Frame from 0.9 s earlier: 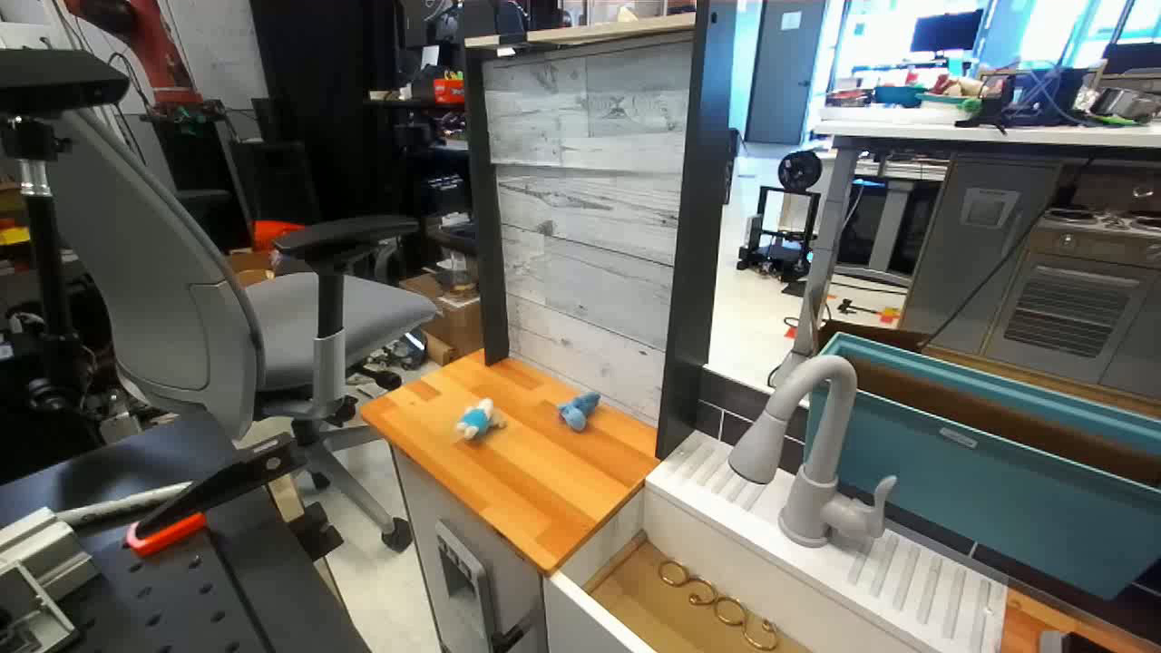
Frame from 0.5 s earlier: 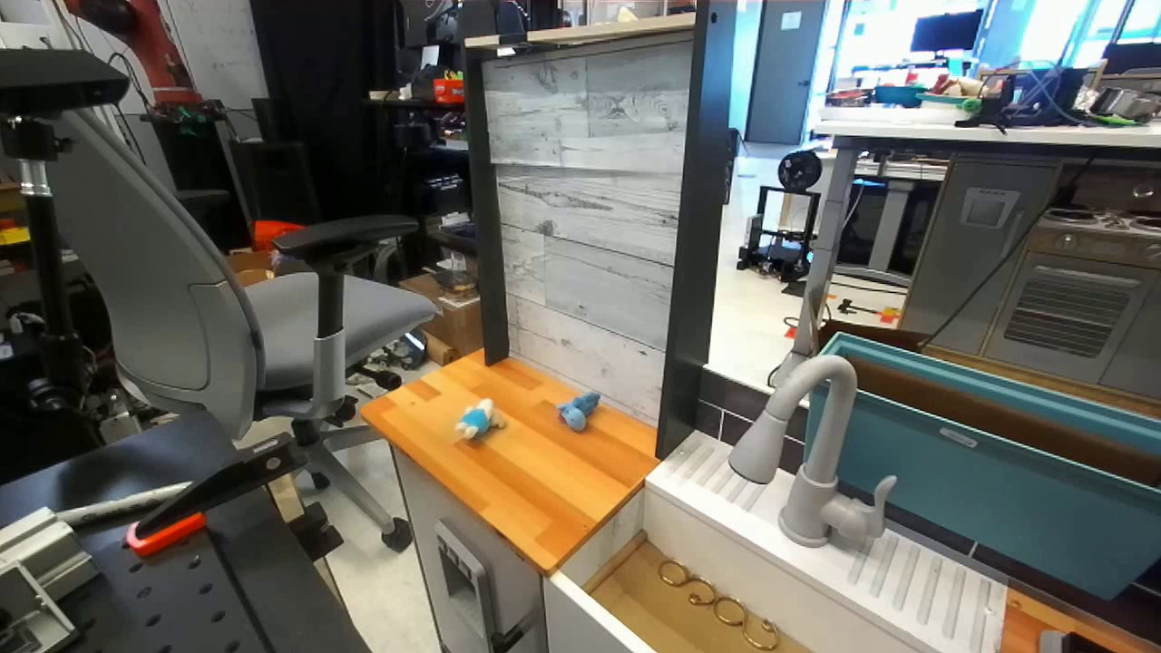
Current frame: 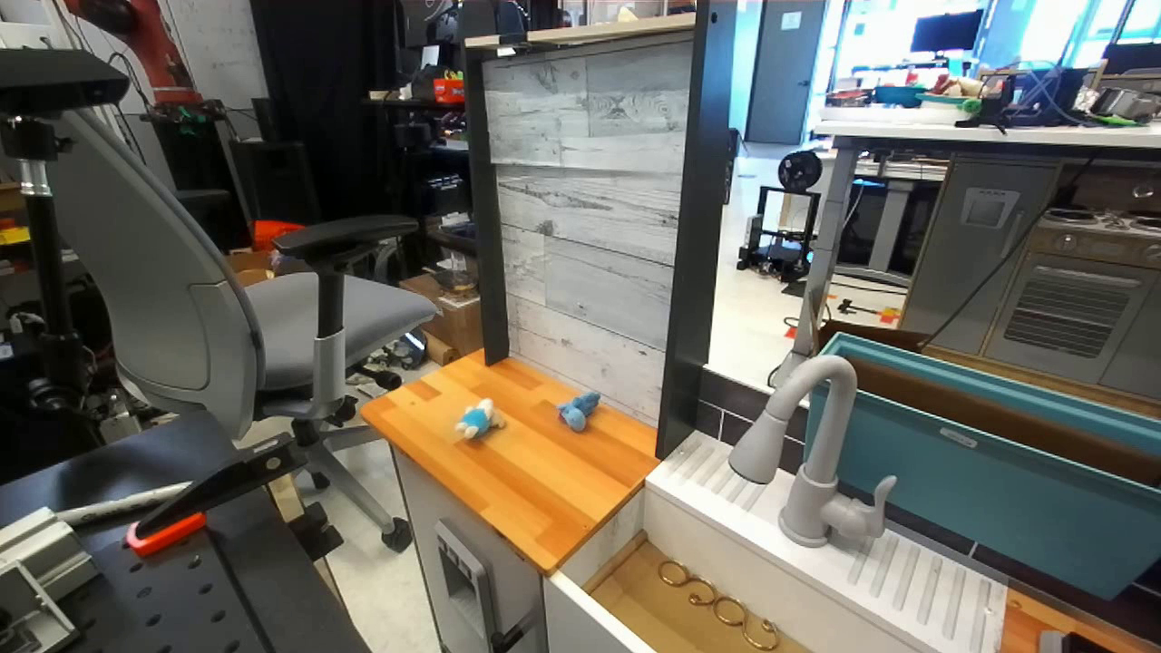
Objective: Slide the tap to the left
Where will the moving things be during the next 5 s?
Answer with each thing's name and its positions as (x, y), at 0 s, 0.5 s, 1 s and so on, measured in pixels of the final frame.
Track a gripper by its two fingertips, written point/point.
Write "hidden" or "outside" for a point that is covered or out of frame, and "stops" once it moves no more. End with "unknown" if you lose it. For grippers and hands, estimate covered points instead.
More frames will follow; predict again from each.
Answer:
gripper: outside outside (581, 315)/(425, 306) (693, 452)/(563, 412) (767, 493)/(659, 449) (744, 501)/(655, 469) (746, 502)/(658, 482) (749, 503)/(663, 492) (736, 488)/(659, 481) (716, 411)/(649, 415) (718, 398)/(651, 404)

